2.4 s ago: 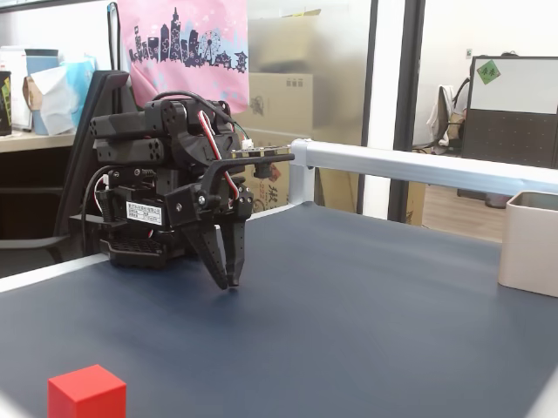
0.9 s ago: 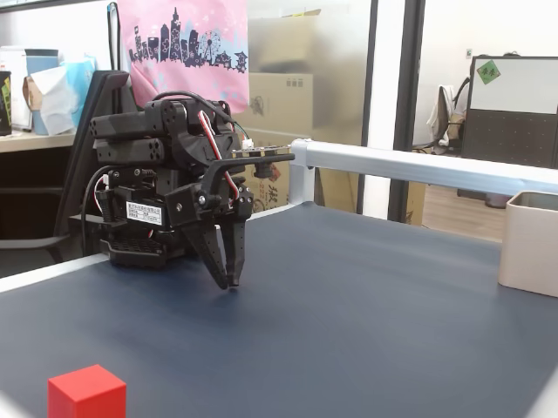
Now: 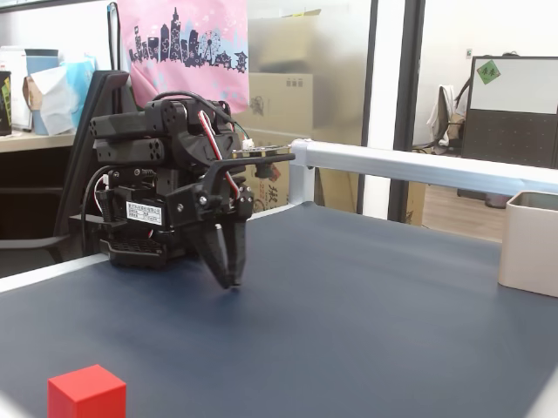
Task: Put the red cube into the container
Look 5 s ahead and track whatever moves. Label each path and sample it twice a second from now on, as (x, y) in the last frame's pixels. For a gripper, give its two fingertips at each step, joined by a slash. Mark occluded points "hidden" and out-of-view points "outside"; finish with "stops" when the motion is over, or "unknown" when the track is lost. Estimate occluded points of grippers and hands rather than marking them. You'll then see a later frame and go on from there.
red cube: (87, 403) (87, 403) (87, 403) (87, 403) (87, 403) (87, 403) (87, 403) (88, 403) (88, 402) (86, 402) (100, 388)
black robot gripper: (226, 287)/(235, 285) (259, 275)/(269, 272) (232, 232)/(243, 230) (167, 248)/(181, 246) (60, 258)/(110, 258) (38, 311)/(153, 297) (43, 348)/(163, 326) (47, 384)/(173, 356) (50, 415)/(180, 382) (47, 416)/(161, 398) (67, 403)/(134, 401)

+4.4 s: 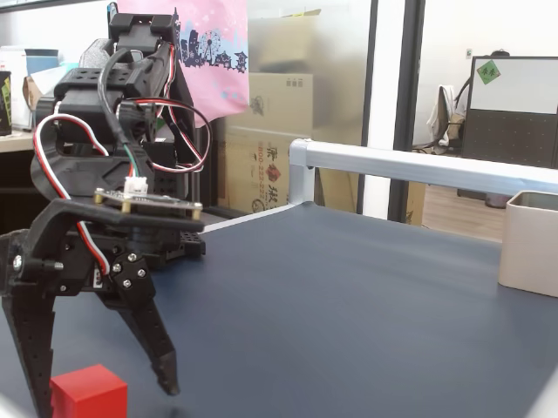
red cube: (88, 402) (79, 401) (180, 332) (391, 203) (506, 151) (542, 158) (553, 174) (552, 180) (548, 191) hidden hidden
black robot gripper: (47, 416)/(173, 393) (45, 416)/(113, 416) (155, 341)/(214, 331) (386, 209)/(406, 198) (512, 155)/(513, 144) (550, 162)/(548, 151) (556, 179)/(556, 167) (556, 182)/(556, 169) (556, 180)/(552, 164) (556, 174)/(535, 153) (550, 169)/(524, 152)

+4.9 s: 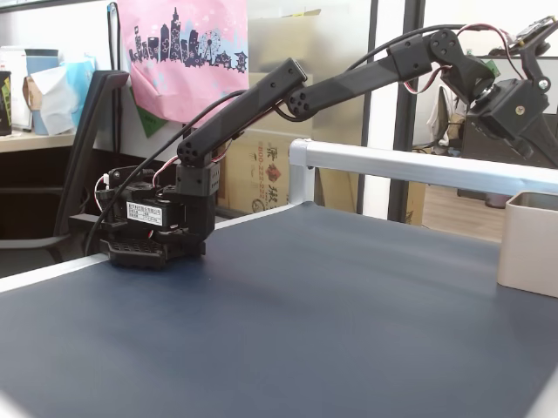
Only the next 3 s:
black robot gripper: (556, 172)/(529, 154) (516, 154)/(505, 143) (475, 136)/(482, 132) (335, 193)/(343, 191) (264, 260)/(274, 256) (232, 287)/(242, 283) (226, 288)/(236, 285)

